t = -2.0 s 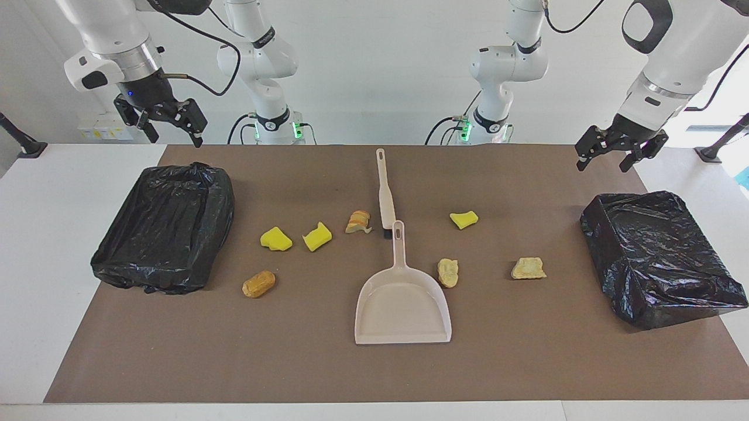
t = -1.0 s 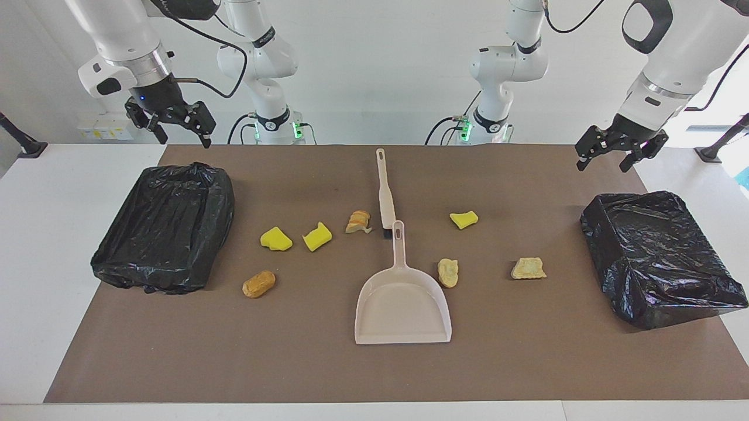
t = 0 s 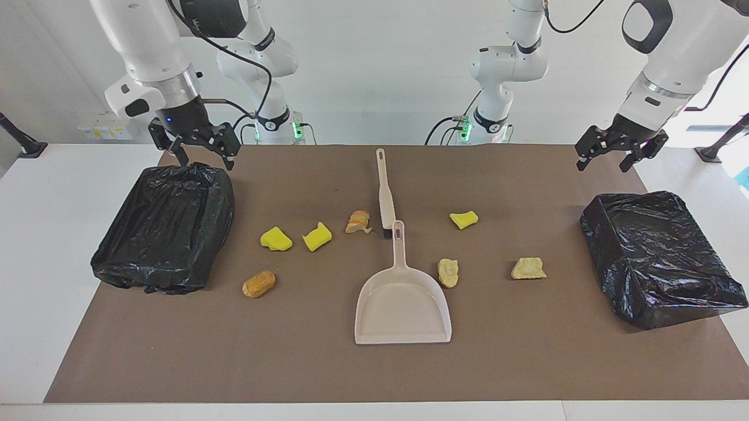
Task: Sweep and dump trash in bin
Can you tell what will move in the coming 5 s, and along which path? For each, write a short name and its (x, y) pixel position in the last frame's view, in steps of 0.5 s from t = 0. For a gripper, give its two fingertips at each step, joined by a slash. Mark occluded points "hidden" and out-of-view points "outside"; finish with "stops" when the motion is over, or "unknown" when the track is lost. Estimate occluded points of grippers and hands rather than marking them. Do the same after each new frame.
beige dustpan: (403, 299) (403, 299) (403, 299) (403, 299) (403, 299) (403, 300) (369, 300) (337, 294) (319, 276) (314, 271) (323, 269)
beige hand brush: (385, 196) (385, 196) (385, 196) (385, 196) (385, 196) (385, 196) (385, 196) (385, 196) (385, 196) (383, 196) (405, 203)
robot's left gripper: (582, 167)/(622, 168) (582, 167)/(622, 168) (582, 167)/(622, 168) (553, 156)/(593, 160) (529, 161)/(567, 166) (510, 160)/(547, 165) (488, 173)/(524, 179) (426, 171)/(458, 178) (372, 175)/(401, 180) (377, 178)/(394, 181) (390, 179)/(398, 179)
robot's right gripper: (186, 162)/(228, 166) (260, 214)/(301, 217) (334, 229)/(371, 229) (376, 246)/(409, 245) (378, 246)/(408, 243) (386, 245)/(397, 244) (362, 250)/(374, 247) (268, 246)/(279, 238) (250, 251)/(257, 241) stops

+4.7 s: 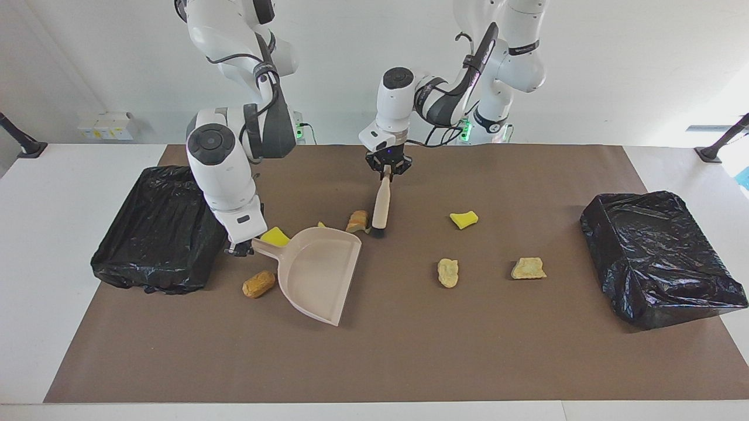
beige dustpan: (315, 270) (331, 267) (362, 260) (388, 259) (396, 258) (398, 257) (398, 257) (398, 257) (398, 254) (398, 251) (398, 247)
beige hand brush: (383, 198) (424, 208) (484, 233) (531, 252) (514, 252) (501, 249) (519, 250) (440, 236) (452, 216) (474, 198) (463, 192)
small oval bread piece: (448, 272) (448, 272) (448, 272) (448, 272) (448, 272) (448, 272) (448, 272) (412, 276) (403, 275) (398, 273) (399, 269)
pale flat bread chunk: (528, 269) (528, 269) (528, 269) (528, 268) (508, 264) (485, 261) (479, 261) (415, 247) (401, 241) (395, 237) (394, 234)
robot's left gripper: (381, 180)/(389, 181) (409, 182)/(417, 182) (465, 207)/(474, 206) (532, 230)/(541, 230) (505, 230)/(514, 230) (481, 224)/(490, 223) (513, 227)/(522, 227) (430, 215)/(439, 215) (443, 202)/(451, 201) (459, 179)/(465, 175) (445, 177)/(451, 173)
robot's right gripper: (250, 252)/(255, 242) (261, 252)/(265, 242) (303, 250)/(305, 239) (332, 253)/(334, 244) (340, 250)/(342, 241) stops

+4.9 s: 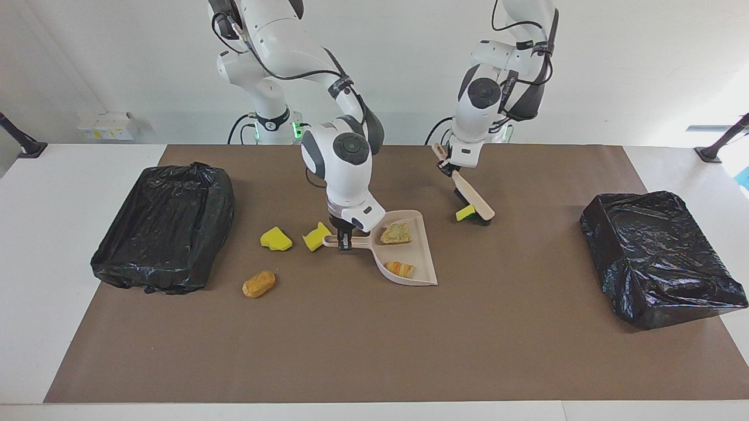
beige dustpan: (398, 247) (398, 247) (398, 247) (390, 250) (351, 248) (263, 231) (175, 210) (122, 195) (120, 193) (120, 193) (130, 194)
beige hand brush: (466, 191) (438, 200) (409, 210) (429, 210) (444, 208) (425, 188) (412, 178) stops
small oval bread piece: (399, 269) (399, 269) (399, 269) (390, 272) (347, 273) (250, 256) (163, 236) (122, 224) (155, 234) (179, 239) (179, 239)
pale flat bread chunk: (394, 234) (394, 233) (393, 233) (386, 235) (351, 232) (270, 211) (188, 195) (152, 190) (187, 200) (200, 196) (200, 196)
yellow sponge piece: (466, 213) (431, 231) (397, 250) (389, 253) (350, 251) (261, 232) (175, 213) (128, 201) (132, 202) (139, 206) (170, 218)
robot's left gripper: (448, 176)/(454, 172) (427, 199)/(434, 197) (399, 189)/(408, 188) (424, 191)/(432, 190) (435, 188)/(444, 186) (417, 166)/(425, 166) (398, 157)/(406, 156) (394, 157)/(412, 156) (416, 172)/(446, 170) (469, 189)/(504, 189) (538, 188)/(576, 189)
robot's right gripper: (342, 251)/(342, 242) (342, 251)/(342, 241) (342, 251)/(342, 241) (337, 252)/(337, 243) (295, 241)/(298, 231) (191, 205)/(199, 195) (79, 174)/(90, 165) (47, 160)/(56, 150) (44, 157)/(53, 147) (43, 156)/(51, 147) (58, 155)/(66, 145)

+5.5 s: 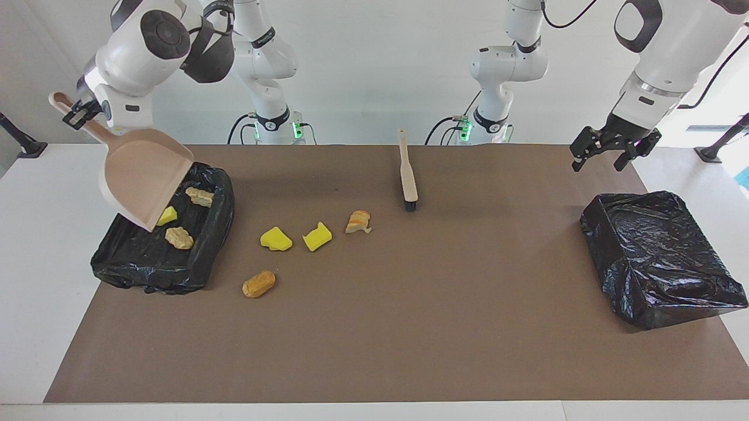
beige dustpan: (140, 172) (229, 194) (289, 235) (360, 272) (408, 283) (417, 287) stops
robot's left gripper: (577, 167)/(617, 166) (579, 160)/(619, 159) (579, 161)/(619, 161) (577, 166)/(618, 167) (577, 167)/(617, 168) (574, 167)/(614, 168) (567, 166)/(608, 169) (547, 187)/(588, 191) (493, 229)/(531, 237) (419, 229)/(453, 236) (398, 226)/(429, 229)
robot's right gripper: (70, 122)/(80, 113) (178, 135)/(190, 130) (272, 172)/(285, 171) (355, 214)/(367, 214) (400, 229)/(411, 228) (403, 233)/(414, 232) (394, 225)/(424, 223) (372, 173)/(406, 171) (383, 153)/(412, 150) (389, 151)/(414, 148) (395, 155)/(403, 155)

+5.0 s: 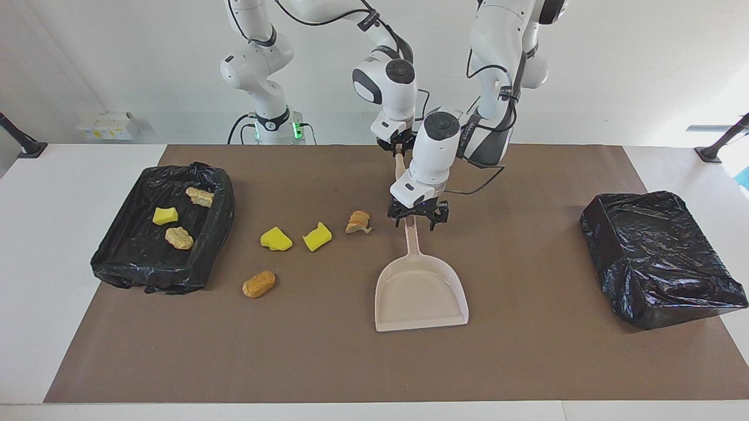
beige dustpan: (420, 289) (420, 289) (418, 290) (431, 298) (429, 277) (417, 246) (406, 228) (395, 227) (396, 231) (402, 234) (395, 233)
beige hand brush: (401, 175) (358, 165) (268, 187) (219, 253) (240, 266) (279, 253) (308, 240) (304, 227) (275, 221) (303, 228) (350, 225)
yellow sponge piece: (276, 240) (276, 240) (276, 240) (276, 240) (276, 240) (284, 232) (292, 227) (295, 226) (295, 226) (321, 228) (369, 229)
yellow sponge piece: (317, 237) (317, 237) (317, 237) (317, 237) (317, 237) (317, 237) (328, 235) (331, 237) (330, 237) (338, 240) (385, 246)
croissant piece: (358, 222) (358, 222) (358, 222) (358, 222) (358, 222) (358, 222) (358, 222) (351, 225) (350, 226) (352, 226) (380, 217)
golden brown bread roll: (259, 284) (259, 284) (259, 284) (259, 284) (272, 277) (304, 264) (332, 256) (339, 254) (339, 254) (345, 259) (362, 269)
robot's left gripper: (398, 226)/(429, 229) (402, 229)/(421, 230) (408, 231)/(418, 232) (446, 237)/(457, 241) (475, 234)/(483, 242) (472, 214)/(477, 224) (460, 201)/(463, 211) (444, 198)/(448, 207) (446, 201)/(450, 210) (456, 210)/(459, 219) (450, 211)/(453, 219)
robot's right gripper: (395, 155)/(402, 155) (356, 139)/(364, 139) (258, 156)/(267, 156) (195, 225)/(205, 224) (226, 238)/(236, 237) (272, 219)/(280, 218) (302, 207)/(310, 206) (301, 194)/(310, 194) (269, 188)/(277, 189) (299, 199)/(308, 200) (350, 199)/(358, 199)

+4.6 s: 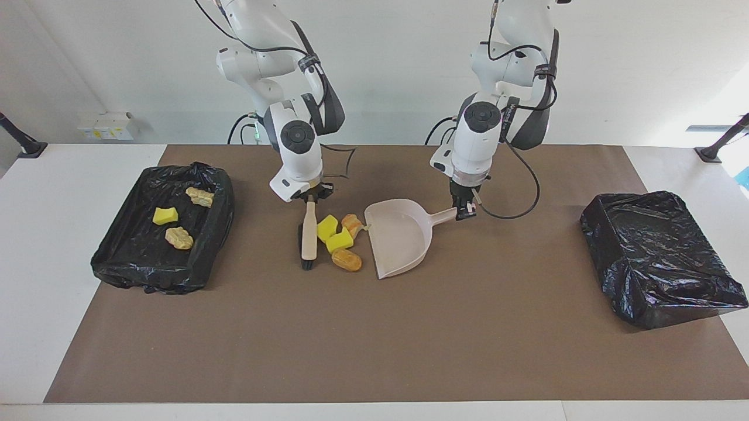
beige dustpan: (403, 235) (393, 233) (393, 233) (398, 238) (399, 241) (392, 236) (391, 236) (408, 236) (448, 233) (512, 227) (580, 221)
beige hand brush: (309, 229) (358, 225) (345, 220) (337, 240) (338, 254) (362, 241) (351, 234) (348, 214) (358, 202) (381, 198) (390, 199)
yellow sponge piece: (326, 228) (377, 229) (371, 230) (376, 236) (386, 236) (402, 222) (390, 230) (407, 230) (448, 227) (512, 222) (582, 216)
yellow sponge piece: (339, 241) (395, 247) (399, 248) (406, 252) (410, 252) (407, 244) (402, 246) (417, 248) (458, 247) (524, 242) (596, 235)
croissant piece: (352, 226) (386, 215) (385, 215) (388, 220) (391, 222) (393, 219) (395, 219) (410, 221) (450, 217) (511, 211) hidden
golden brown bread roll: (346, 260) (365, 271) (365, 271) (357, 258) (357, 244) (377, 227) (369, 225) (385, 223) (425, 218) (488, 213) (557, 208)
robot's left gripper: (456, 211)/(459, 219) (448, 211)/(451, 220) (448, 212)/(451, 221) (456, 215)/(460, 224) (451, 214)/(456, 222) (445, 213)/(449, 221) (445, 217)/(448, 226) (463, 226)/(465, 235) (507, 227)/(510, 237) (573, 222)/(577, 233) (647, 211)/(652, 221)
robot's right gripper: (308, 201)/(316, 201) (357, 198)/(365, 198) (338, 192)/(347, 191) (293, 216)/(302, 213) (319, 229)/(327, 226) (351, 215)/(359, 212) (338, 205)/(347, 203) (335, 181)/(344, 180) (347, 176)/(355, 175) (378, 171)/(386, 171) (385, 175)/(393, 175)

